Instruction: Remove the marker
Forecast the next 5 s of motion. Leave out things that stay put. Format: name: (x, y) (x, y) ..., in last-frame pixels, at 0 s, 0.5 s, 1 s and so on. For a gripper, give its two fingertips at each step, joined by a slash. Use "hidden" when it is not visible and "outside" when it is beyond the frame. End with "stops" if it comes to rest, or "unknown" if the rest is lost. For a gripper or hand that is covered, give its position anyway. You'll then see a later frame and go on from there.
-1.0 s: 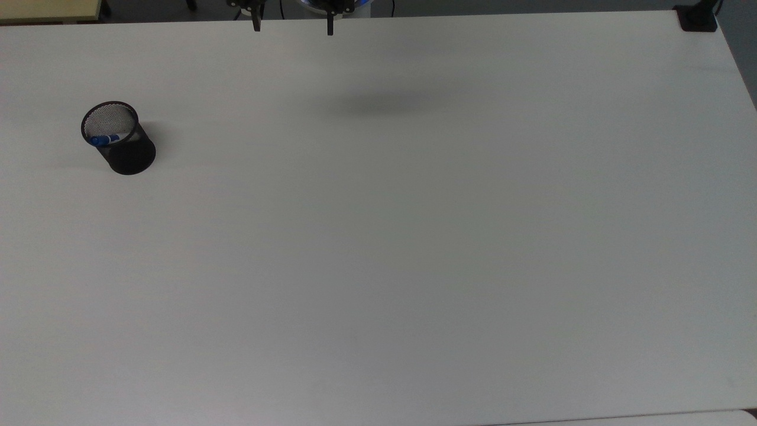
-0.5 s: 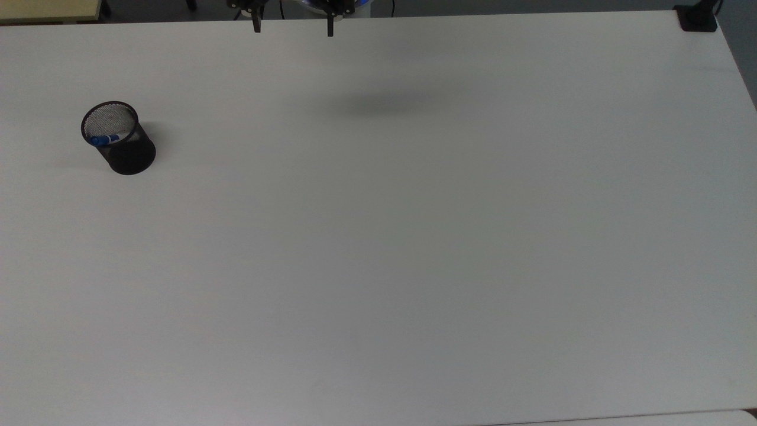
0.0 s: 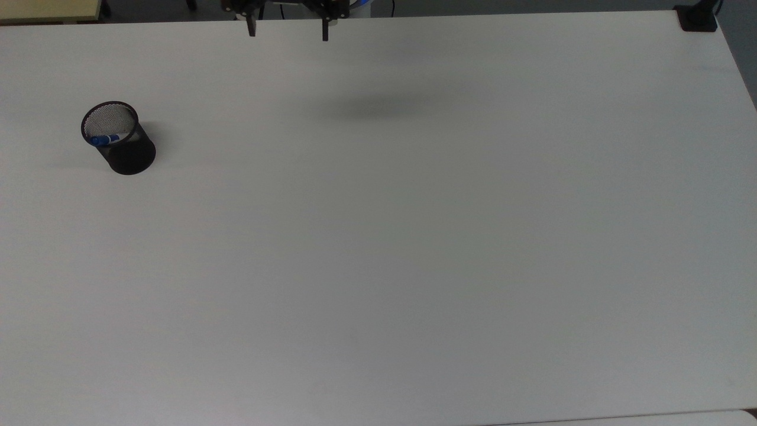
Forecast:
gripper: (254, 32)/(320, 36) (186, 48)/(252, 53) (101, 93)/(162, 100) (89, 139)/(133, 146) (84, 147)/(123, 153) (89, 150)/(111, 153) (74, 137)/(110, 143) (86, 129)/(105, 132) (86, 128)/(111, 132) (89, 133)/(106, 135) (89, 135)/(105, 137)

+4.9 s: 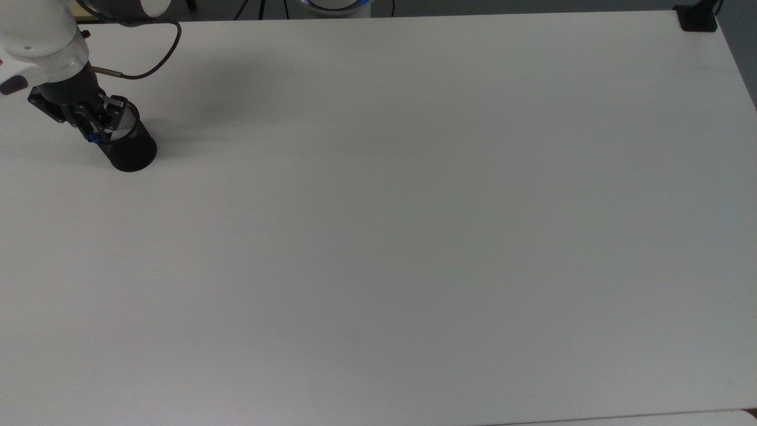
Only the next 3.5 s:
white marker with blue cap: (114, 138) (109, 138) (85, 114) (121, 84) (192, 91) (230, 134) (246, 142) (248, 141)
gripper: (88, 134)/(107, 136) (91, 136)/(101, 137) (62, 107)/(73, 109) (99, 80)/(111, 81) (192, 107)/(202, 106) (218, 134)/(230, 133) (217, 139)/(269, 139) (298, 82)/(361, 91)

